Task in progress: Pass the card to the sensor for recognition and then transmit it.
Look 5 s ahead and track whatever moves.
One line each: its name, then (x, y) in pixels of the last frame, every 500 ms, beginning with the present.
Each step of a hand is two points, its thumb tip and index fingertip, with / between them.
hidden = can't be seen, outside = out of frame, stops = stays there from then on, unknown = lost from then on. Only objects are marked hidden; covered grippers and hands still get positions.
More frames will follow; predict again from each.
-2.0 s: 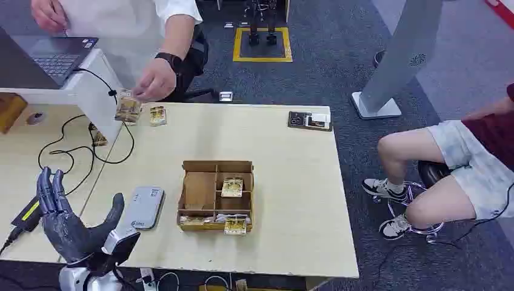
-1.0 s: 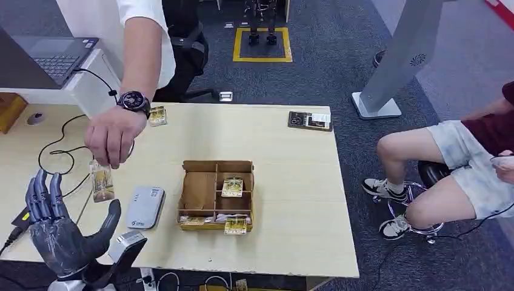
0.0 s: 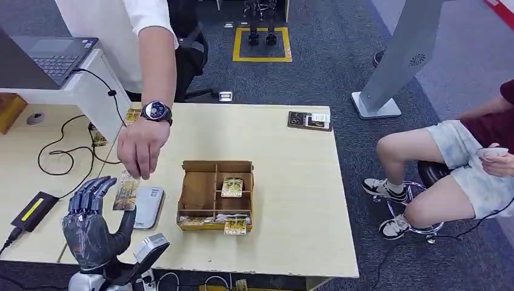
yellow printed card: (127, 191) (125, 193) (123, 195) (133, 198) (142, 206) (148, 211) (149, 211) (148, 206) (145, 194) (137, 173) (135, 166)
white handheld controller: (493, 156) (481, 164) (469, 172) (453, 185) (445, 190) (439, 193) (439, 188) (448, 173) (461, 151) (443, 152) (422, 165)
robot hand: (131, 206)/(115, 179) (129, 202)/(121, 184) (127, 198)/(127, 189) (136, 200)/(139, 193) (143, 207)/(143, 200) (147, 211)/(146, 204) (148, 211)/(148, 203) (148, 207)/(148, 199) (146, 197)/(147, 190) (130, 176)/(133, 169) (129, 168)/(131, 161)
standing person's right hand with watch: (127, 169)/(136, 178) (130, 138)/(137, 145) (134, 107)/(138, 112) (139, 81)/(143, 85) (122, 74)/(127, 78) (116, 72)/(121, 77) (125, 75)/(130, 81) (128, 76)/(133, 82) (129, 75)/(135, 81) (136, 77)/(142, 81) (154, 92)/(161, 94)
seated person's hand: (491, 145)/(484, 159) (480, 155)/(473, 167) (469, 165)/(462, 176) (453, 179)/(446, 189) (443, 183)/(438, 195) (436, 184)/(431, 197) (436, 178)/(431, 192) (446, 164)/(439, 176) (461, 147)/(451, 153) (444, 148)/(435, 155) (424, 160)/(416, 167)

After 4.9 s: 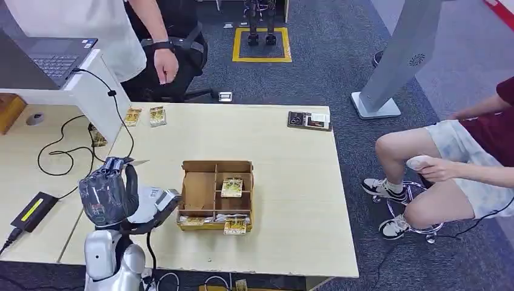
yellow printed card: (134, 164) (137, 174) (150, 181) (163, 187) (168, 190) (172, 184) (153, 166) (149, 157) (153, 146) (146, 130) (136, 115)
yellow printed card: (195, 220) (195, 220) (197, 221) (199, 222) (199, 223) (201, 228) stops
grey card reader: (145, 207) (145, 207) (142, 209) (139, 211) stops
white handheld controller: (422, 164) (419, 171) (418, 175) (417, 179) (419, 176) (435, 160) (439, 150) (429, 140) (429, 132) (453, 136) (487, 148)
robot hand: (128, 166)/(131, 159) (133, 175)/(133, 168) (148, 181)/(148, 172) (162, 187)/(163, 177) (168, 189)/(169, 178) (172, 185)/(175, 176) (148, 168)/(152, 161) (147, 161)/(145, 149) (154, 152)/(145, 131) (162, 154)/(141, 123) (168, 166)/(134, 127)
standing person's right hand with watch: (162, 83)/(169, 82) (122, 131)/(128, 143) (137, 128)/(149, 141) (152, 125)/(170, 140) (158, 124)/(179, 140) (157, 123)/(178, 139) (158, 125)/(173, 138) (152, 131)/(158, 141) (154, 133)/(156, 139) (143, 123)/(146, 127) (129, 118)/(134, 123)
seated person's hand: (425, 159)/(417, 166) (420, 165)/(414, 170) (419, 168)/(413, 175) (419, 171)/(411, 179) (421, 169)/(413, 178) (434, 155)/(426, 163) (438, 147)/(429, 154) (428, 136)/(420, 143) (428, 128)/(419, 134) (455, 130)/(441, 136) (494, 139)/(474, 147)

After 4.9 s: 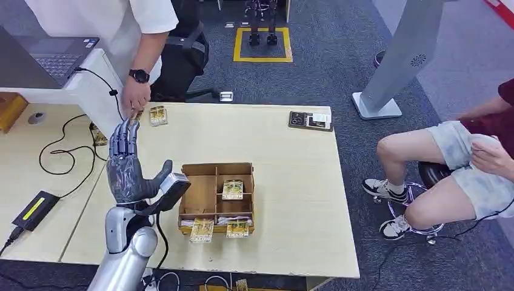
grey card reader: (137, 215) (142, 209) (147, 203) (148, 203) stops
white handheld controller: (485, 146) (494, 153) (504, 159) (495, 159) (487, 159) (479, 158) (474, 156) (470, 154) (465, 158) (461, 163) (462, 164)
robot hand: (169, 162)/(136, 123) (165, 182)/(127, 145) (162, 203)/(119, 167) (177, 230)/(151, 194) (191, 257)/(183, 222) (203, 276)/(209, 241) (204, 261)/(212, 229) (206, 249)/(216, 220) (204, 252)/(216, 221) (202, 255)/(213, 222) (203, 255)/(212, 219)
standing person's right hand with watch: (128, 110)/(133, 114) (136, 149)/(141, 156) (144, 188)/(149, 198) (156, 171)/(163, 181) (168, 154)/(177, 164) (171, 133)/(182, 142) (141, 93)/(148, 101) (108, 52)/(112, 59) (96, 46)/(101, 54) (93, 50)/(98, 58) (90, 53)/(97, 60)
seated person's hand: (492, 137)/(472, 145) (499, 146)/(482, 154) (505, 155)/(492, 163) (496, 154)/(483, 159) (487, 153)/(475, 156) (478, 152)/(467, 153) (473, 150)/(462, 152) (469, 149)/(459, 152) (465, 154)/(453, 157) (461, 159)/(449, 162) (463, 160)/(451, 163)

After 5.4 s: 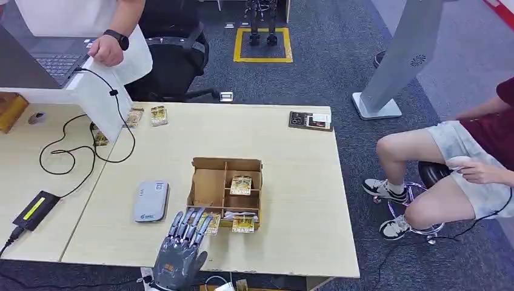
divided cardboard box: (225, 193) (225, 193) (225, 193) (225, 193) (225, 193) (225, 193) (225, 193) (222, 199) (220, 206) stops
yellow printed card: (209, 223) (209, 223) (209, 223) (209, 223) (209, 223) (209, 223) (209, 223) (207, 219) (209, 231) (209, 237) (210, 238)
yellow printed card: (243, 224) (243, 224) (243, 224) (243, 224) (243, 224) (243, 224) (243, 224) (242, 230) (241, 238) stops
yellow printed card: (241, 186) (241, 186) (241, 186) (241, 186) (241, 186) (241, 186) (241, 186) (238, 191) (236, 197) stops
white handheld controller: (462, 165) (455, 171) (453, 170) (449, 167) (440, 164) (434, 163) (434, 163) (439, 162) stops
robot hand: (205, 252)/(210, 215) (200, 249)/(203, 213) (196, 248)/(197, 211) (194, 248)/(195, 210) (197, 246)/(198, 209) (203, 240)/(205, 203) (205, 236)/(205, 199) (199, 222)/(201, 211) (198, 221)/(201, 212) (198, 222)/(201, 214) (199, 223)/(195, 198)
seated person's hand: (463, 162)/(451, 165) (456, 167)/(445, 174) (454, 166)/(443, 172) (451, 163)/(440, 169) (442, 161)/(431, 166) (436, 158)/(424, 163) (437, 159)/(425, 165) (441, 158)/(430, 163) stops

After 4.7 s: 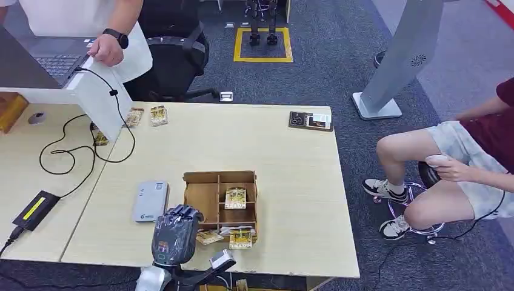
divided cardboard box: (220, 207) (220, 207) (220, 207) (220, 207) (220, 207) (220, 207) (220, 200) stops
yellow printed card: (209, 237) (210, 239) (210, 239) (210, 239) (210, 239) (210, 239) (209, 228) (206, 223) stops
yellow printed card: (241, 240) (242, 240) (242, 240) (242, 240) (242, 240) (242, 240) (240, 231) (238, 227) stops
yellow printed card: (236, 199) (236, 199) (236, 199) (236, 199) (236, 199) (236, 199) (236, 190) stops
white handheld controller: (440, 163) (440, 166) (443, 161) (446, 164) (454, 176) (461, 182) (474, 172) (475, 161) (464, 153) (460, 145) (457, 140)
robot hand: (198, 222)/(201, 214) (201, 224)/(192, 187) (200, 224)/(188, 186) (183, 216)/(161, 180) (176, 217)/(153, 181) (169, 221)/(145, 187) (176, 239)/(157, 204) (190, 250)/(178, 215) (204, 254)/(200, 219) (220, 252)/(223, 219) (228, 248)/(236, 216)
standing person's right hand with watch: (88, 53)/(96, 60) (88, 53)/(96, 60) (88, 53)/(96, 60) (88, 53)/(95, 60) (88, 53)/(95, 60) (150, 125)/(156, 135) (189, 157)/(193, 164) (185, 145)/(192, 153) (177, 115)/(198, 124) stops
seated person's hand: (442, 159)/(430, 165) (442, 161)/(430, 167) (446, 154)/(434, 163) (449, 155)/(437, 166) (456, 169)/(444, 178) (463, 176)/(451, 184) (475, 168)/(462, 171) (474, 158)/(463, 161) (463, 149)/(452, 151) (460, 139)/(449, 139) (457, 135)/(447, 135)

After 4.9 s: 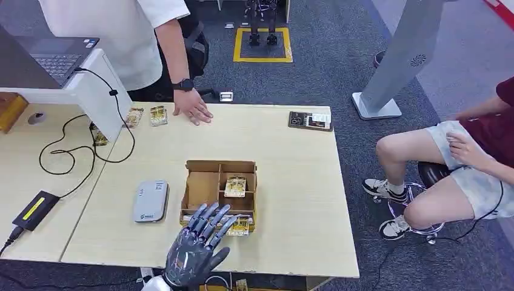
white handheld controller: (458, 141) (455, 137) (444, 143) (444, 144) (446, 146) (444, 146) (443, 146) (445, 146) (446, 147) (443, 150) (440, 152)
robot hand: (227, 248)/(236, 217) (233, 245)/(237, 211) (233, 239)/(240, 205) (226, 237)/(233, 200) (226, 236)/(229, 199) (222, 231)/(225, 196) (219, 227)/(221, 198) (217, 225)/(220, 211) (220, 226)/(220, 199) (217, 226)/(214, 189) (210, 226)/(206, 188)
seated person's hand: (458, 135)/(447, 135) (455, 133)/(444, 133) (443, 139)/(431, 141) (443, 141)/(432, 144) (445, 143)/(434, 146) (444, 144)/(433, 146) (443, 144)/(432, 146) (445, 143)/(433, 146) (446, 145)/(435, 147) (443, 147)/(431, 150) (440, 148)/(428, 151)

